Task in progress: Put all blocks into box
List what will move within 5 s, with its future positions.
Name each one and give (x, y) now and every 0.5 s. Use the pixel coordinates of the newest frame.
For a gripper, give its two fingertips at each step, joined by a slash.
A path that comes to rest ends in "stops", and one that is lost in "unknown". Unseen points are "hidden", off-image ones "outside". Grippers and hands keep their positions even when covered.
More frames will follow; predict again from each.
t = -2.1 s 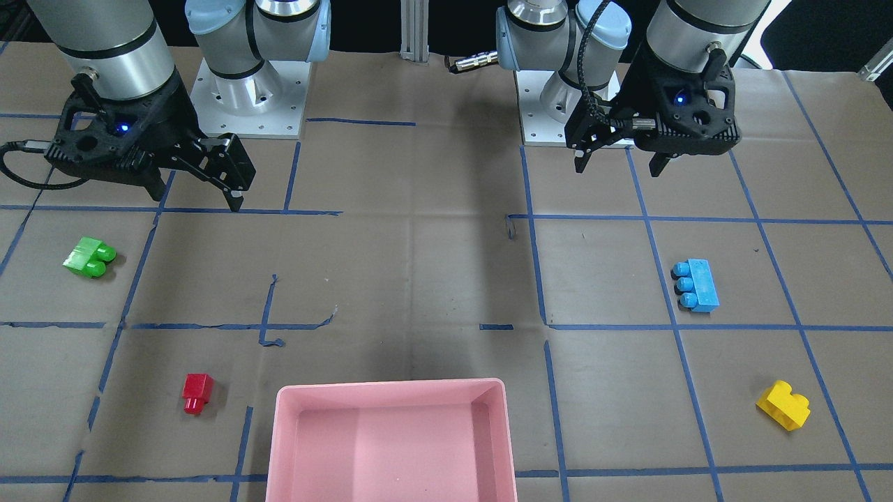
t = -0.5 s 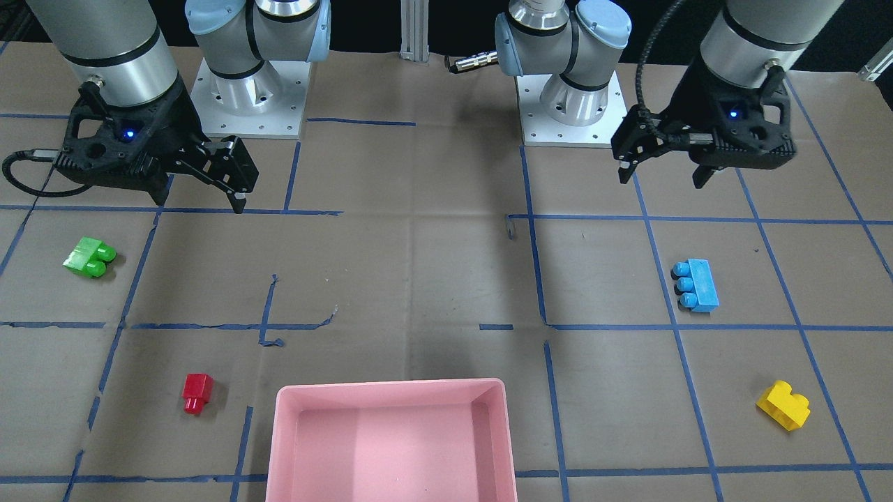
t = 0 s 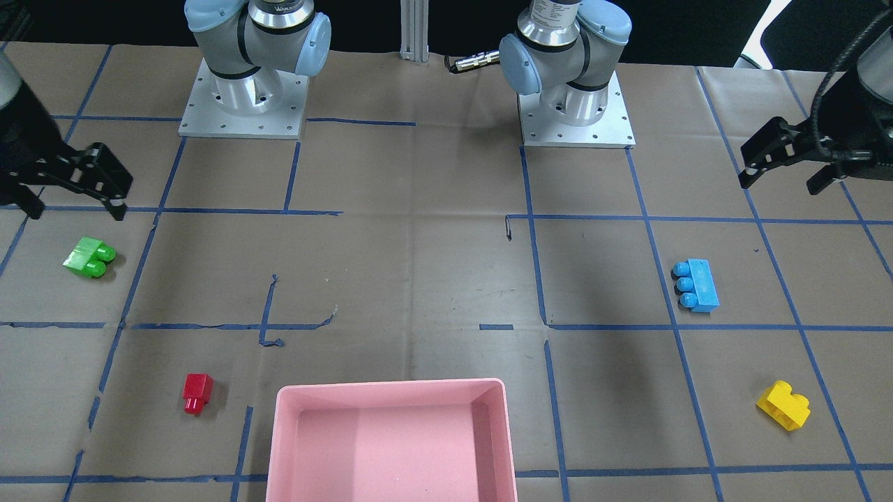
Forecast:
green block: (89, 258) (89, 258) (89, 258) (89, 258) (89, 258) (89, 258) (88, 259) (79, 260) (60, 260) (23, 260) (92, 305)
blue block: (695, 284) (695, 284) (695, 284) (695, 284) (696, 285) (697, 287) (697, 287) (694, 286) (688, 283) (710, 273) (762, 255)
robot's left gripper: (802, 191)/(740, 186) (807, 205)/(750, 200) (776, 240)/(723, 237) (744, 265)/(696, 264) (719, 284)/(674, 284) (714, 294)/(670, 294) (710, 295)/(668, 293) (704, 293)/(669, 291) (696, 285)/(667, 283) (712, 281)/(683, 279) (786, 259)/(751, 255)
robot's right gripper: (122, 215)/(45, 213) (19, 239)/outside (58, 265)/outside (91, 256)/(38, 253) (93, 267)/(42, 262) (103, 266)/(54, 261) (109, 261)/(61, 255) (110, 261)/(71, 257) (94, 262)/(62, 259) (39, 256)/outside (101, 294)/(51, 299)

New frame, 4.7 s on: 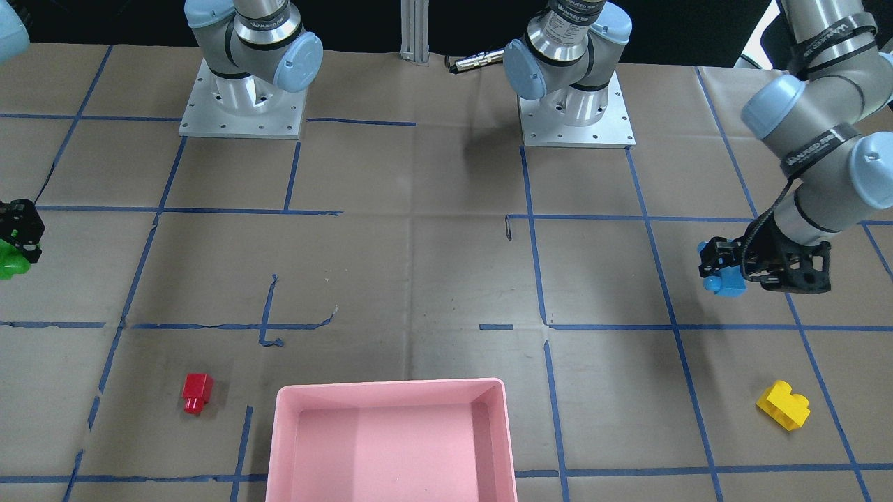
green block: (7, 259) (138, 330) (281, 397) (392, 461) (381, 481) (370, 492) stops
blue block: (721, 269) (784, 248) (740, 298) (683, 354) (587, 401) (488, 441) (456, 449) (439, 453) (428, 456) stops
robot's left gripper: (735, 275)/(704, 273) (795, 255)/(758, 252) (758, 294)/(716, 292) (701, 364)/(655, 364) (614, 423)/(566, 425) (514, 447)/(469, 453) (457, 454)/(413, 461) (469, 449)/(401, 459) (611, 424)/(537, 437) (845, 414)/(775, 423) outside/(877, 423)
robot's right gripper: (39, 261)/outside (170, 322)/(121, 331) (371, 400)/(326, 412) (422, 428)/(359, 444) (363, 429)/(294, 446) (187, 386)/(110, 395) (175, 383)/(107, 384) (207, 387)/(148, 386) (232, 377)/(179, 377) (223, 379)/(187, 379) (207, 381)/(186, 382)

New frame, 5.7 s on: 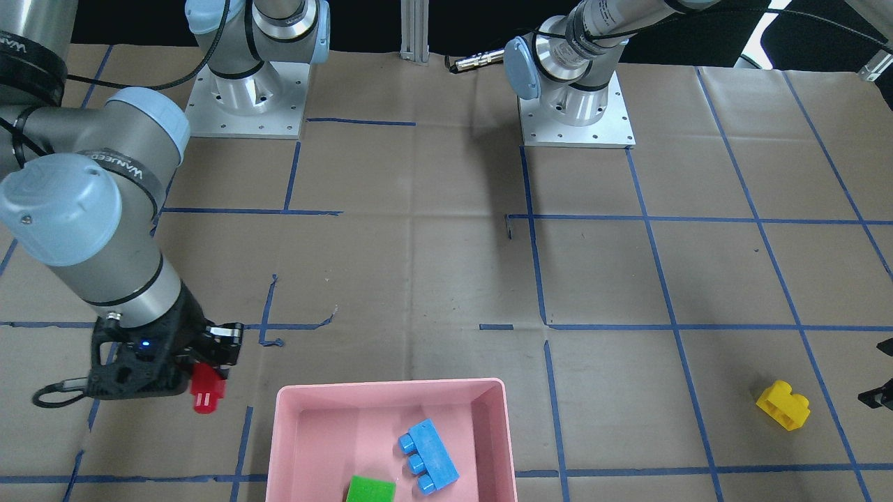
yellow block: (784, 404) (784, 404) (784, 404) (783, 404) (782, 403) (781, 403) (794, 405) (823, 408) (848, 412) (745, 421) (642, 431)
robot's left gripper: (884, 355)/(867, 402) (845, 359)/(830, 405) (816, 389)/(800, 432) (792, 391)/(776, 432) (791, 383)/(774, 423) (787, 382)/(769, 420) (785, 386)/(771, 417) (792, 390)/(779, 415) (853, 394)/(833, 417) (850, 401)/(816, 417) (714, 413)/(669, 420)
robot's right gripper: (226, 372)/(201, 374) (358, 413)/(334, 417) (416, 451)/(366, 461) (392, 413)/(325, 423) (313, 347)/(241, 353) (302, 221)/(231, 226) (285, 182)/(217, 183) stops

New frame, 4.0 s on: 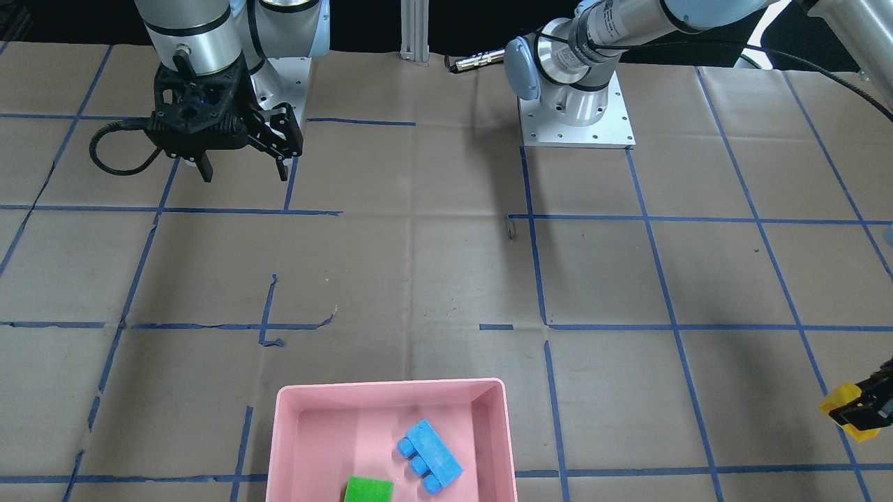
yellow block: (851, 411) (748, 421) (645, 430) (558, 442) (526, 458) (494, 474) (477, 482) stops
robot's left gripper: (851, 394)/(832, 417) (852, 400)/(819, 416) (720, 413)/(675, 420) (553, 429)/(509, 433) (482, 456)/(441, 460) (493, 449)/(430, 459) (543, 398)/(474, 417) (639, 304)/(566, 313) (643, 227)/(573, 227) (630, 196)/(561, 192) (630, 192)/(561, 188)

